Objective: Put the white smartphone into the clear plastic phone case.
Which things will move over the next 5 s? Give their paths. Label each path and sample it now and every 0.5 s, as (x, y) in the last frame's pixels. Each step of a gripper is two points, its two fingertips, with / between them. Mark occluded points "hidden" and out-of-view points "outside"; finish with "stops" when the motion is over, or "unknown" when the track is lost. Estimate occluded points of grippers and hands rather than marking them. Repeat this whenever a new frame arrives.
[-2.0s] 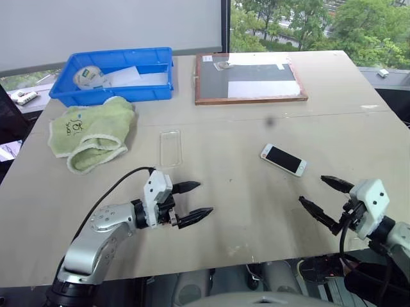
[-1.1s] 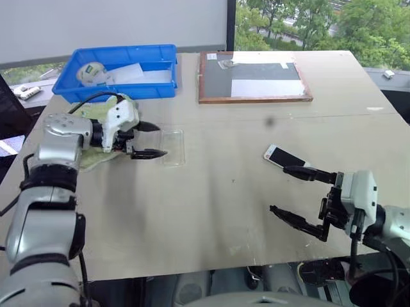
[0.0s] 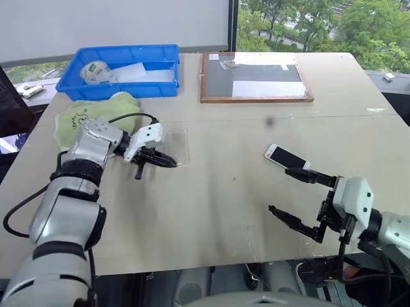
clear plastic phone case: (177, 148) (216, 151) (225, 157) (230, 158) (227, 157) (218, 165) (192, 171) (186, 171) (192, 169) (197, 173) (201, 175)
left gripper: (176, 163)/(177, 166) (225, 163)/(226, 165) (209, 141)/(215, 158) (213, 152)/(211, 170) (218, 157)/(217, 164) (214, 175)/(215, 177) (192, 171)/(190, 184) (206, 164)/(206, 168) (222, 171)/(222, 174) (217, 171)/(217, 174) (190, 188)/(188, 194)
right gripper: (284, 171)/(268, 207) (284, 168)/(270, 205) (287, 173)/(272, 207) (288, 175)/(272, 209) (289, 176)/(272, 209) (284, 173)/(268, 207) (284, 178)/(268, 213) stops

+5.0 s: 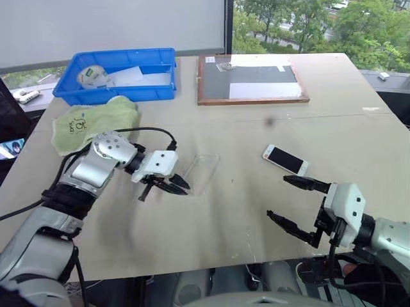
clear plastic phone case: (201, 175) (199, 176) (197, 176) (198, 173) (205, 161) (209, 164) (216, 169) stops
left gripper: (190, 188)/(188, 194) (187, 148)/(203, 162) (210, 171)/(226, 189) (210, 175)/(211, 178) (209, 169)/(210, 171) (214, 171)/(214, 174) (222, 176)/(222, 179) (222, 145)/(227, 170) (208, 153)/(215, 183) (200, 158)/(208, 186) (196, 161)/(206, 189)
right gripper: (283, 178)/(266, 212) (283, 178)/(267, 212) (283, 178)/(269, 212) (286, 179)/(270, 214) (283, 176)/(269, 210) (284, 177)/(269, 210) (284, 175)/(268, 209) (293, 166)/(275, 194) (297, 159)/(281, 177) (292, 157)/(278, 173) (291, 158)/(279, 172)

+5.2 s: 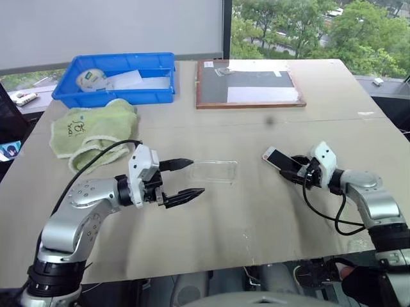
white smartphone: (284, 163) (284, 162) (284, 161) (282, 160) (259, 157) (220, 162) (214, 167) stops
left gripper: (194, 162)/(205, 189) (192, 164)/(203, 190) (191, 166)/(201, 192) (189, 168)/(199, 193) (182, 167)/(193, 190) (171, 166)/(182, 189) (171, 169)/(182, 192) (172, 167)/(183, 189) (172, 168)/(183, 191) stops
right gripper: (290, 158)/(279, 172) (289, 157)/(281, 171) (290, 156)/(282, 170) (288, 154)/(280, 169) (265, 150)/(258, 167) (225, 153)/(223, 173) (220, 158)/(218, 177) (222, 159)/(220, 180) (226, 153)/(224, 168) (213, 161)/(212, 169) (199, 171)/(198, 174)

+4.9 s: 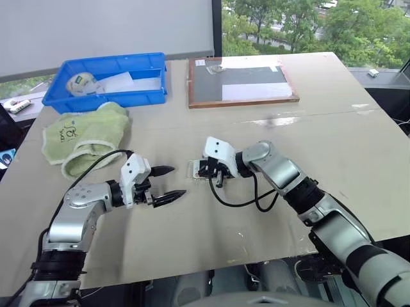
left gripper: (175, 168)/(186, 191) (175, 168)/(186, 190) (176, 167)/(187, 189) (180, 169)/(186, 180) (184, 172)/(185, 174) (186, 171)/(187, 173) (186, 170)/(187, 172) (188, 167)/(189, 169) (186, 166)/(187, 168) (182, 169)/(183, 171) (182, 169)/(183, 171)
right gripper: (199, 171)/(199, 174) (199, 172)/(198, 175) (202, 172)/(201, 175) (226, 168)/(225, 171) (246, 167)/(245, 169) (234, 170)/(234, 173) (235, 169)/(235, 172) (242, 165)/(242, 167) (237, 164)/(237, 166) (233, 165)/(233, 167) (231, 165)/(231, 168)

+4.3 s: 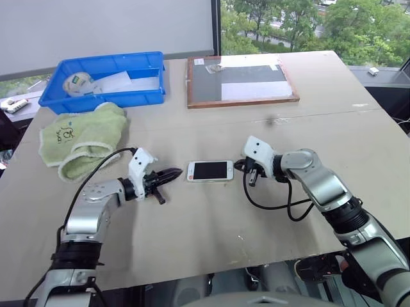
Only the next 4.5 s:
left gripper: (181, 169)/(183, 171) (182, 169)/(183, 171) (182, 168)/(184, 170) (186, 162)/(188, 164) (195, 163)/(196, 165) (196, 167)/(198, 169) (194, 170)/(196, 173) (199, 164)/(200, 167) (194, 161)/(203, 172) (186, 165)/(202, 183)
right gripper: (234, 164)/(234, 167) (232, 165)/(232, 167) (230, 165)/(230, 168) (233, 161)/(233, 163) (228, 164)/(228, 167) (221, 170)/(221, 172) (219, 173)/(219, 176) (237, 162)/(234, 167) (275, 157)/(264, 174) (299, 162)/(284, 185)

